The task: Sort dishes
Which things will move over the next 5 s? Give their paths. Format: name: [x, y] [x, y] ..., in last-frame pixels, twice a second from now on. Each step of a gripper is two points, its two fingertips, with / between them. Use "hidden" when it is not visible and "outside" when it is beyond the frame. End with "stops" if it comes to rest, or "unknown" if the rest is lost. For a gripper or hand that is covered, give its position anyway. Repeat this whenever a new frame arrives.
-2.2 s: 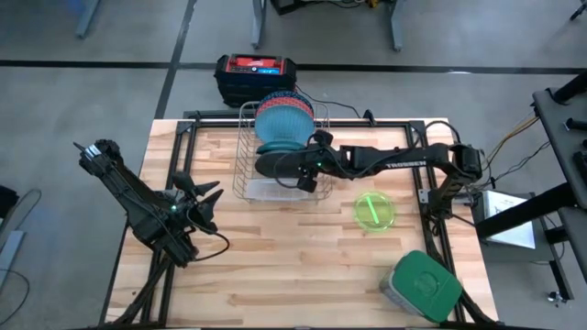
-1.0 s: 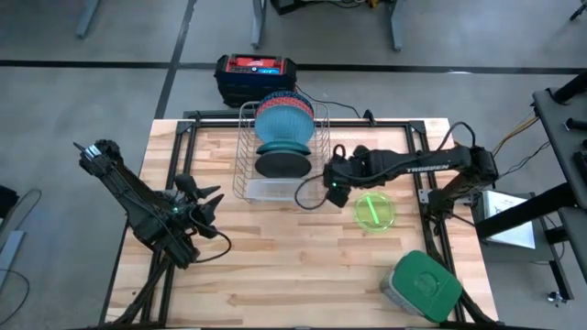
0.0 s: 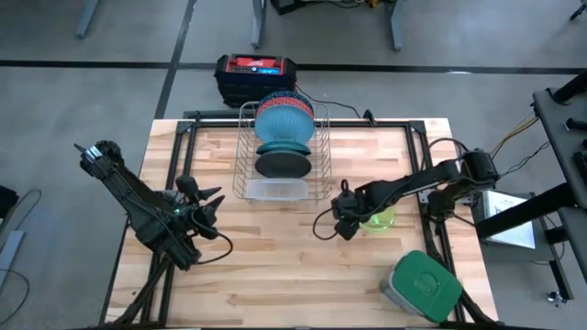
translucent green plate: [374, 212] [372, 214] [346, 221] [321, 227] stops
robot's right gripper: [349, 224]/[356, 216] [351, 222]/[355, 215] [320, 235]/[321, 232] [332, 210]/[336, 205] [331, 210]/[336, 201] [330, 212]/[334, 204] [335, 214]/[339, 206] [343, 222]/[349, 215] [334, 223]/[339, 217] [333, 223]/[338, 217] [339, 219]/[346, 212]

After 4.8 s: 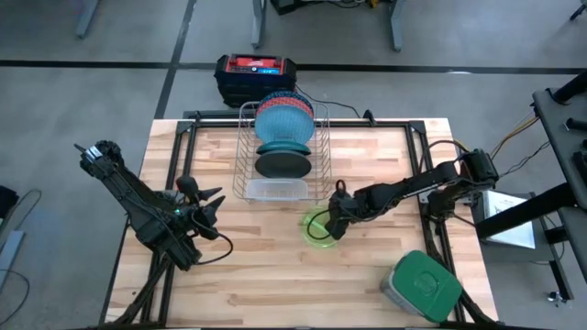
translucent green plate: [323, 227] [321, 228] [319, 229] [321, 230] [327, 237] [313, 174] [279, 153] [252, 138] [248, 143] [247, 147] [247, 153]
robot's right gripper: [334, 222]/[340, 215] [335, 222]/[342, 215] [334, 223]/[339, 218] [336, 218]/[336, 218] [340, 220]/[340, 220] [335, 159]/[335, 159] [288, 122]/[288, 122] [254, 124]/[254, 124] [249, 134]/[249, 134] [249, 137]/[249, 137] [250, 139]/[248, 137]

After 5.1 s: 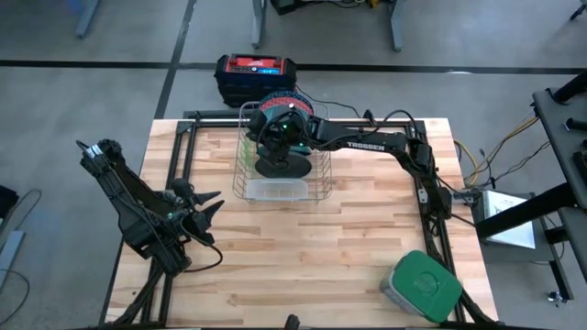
robot's left gripper: [221, 193]/[224, 200] [221, 193]/[224, 200] [232, 208]/[234, 216] [266, 258]/[264, 265] [239, 227]/[238, 233] [220, 198]/[221, 203] [211, 180]/[212, 186] [197, 147]/[201, 151] [190, 135]/[195, 137] [179, 119]/[184, 121] [176, 113]/[181, 114]
robot's right gripper: [251, 139]/[248, 137] [257, 131]/[252, 126] [293, 146]/[292, 141] [318, 221]/[317, 220] [356, 218]/[355, 217] [372, 213]/[372, 211] [378, 193]/[378, 192] [378, 198]/[378, 198] [373, 199]/[373, 199] [372, 194]/[372, 194] [372, 194]/[372, 194]

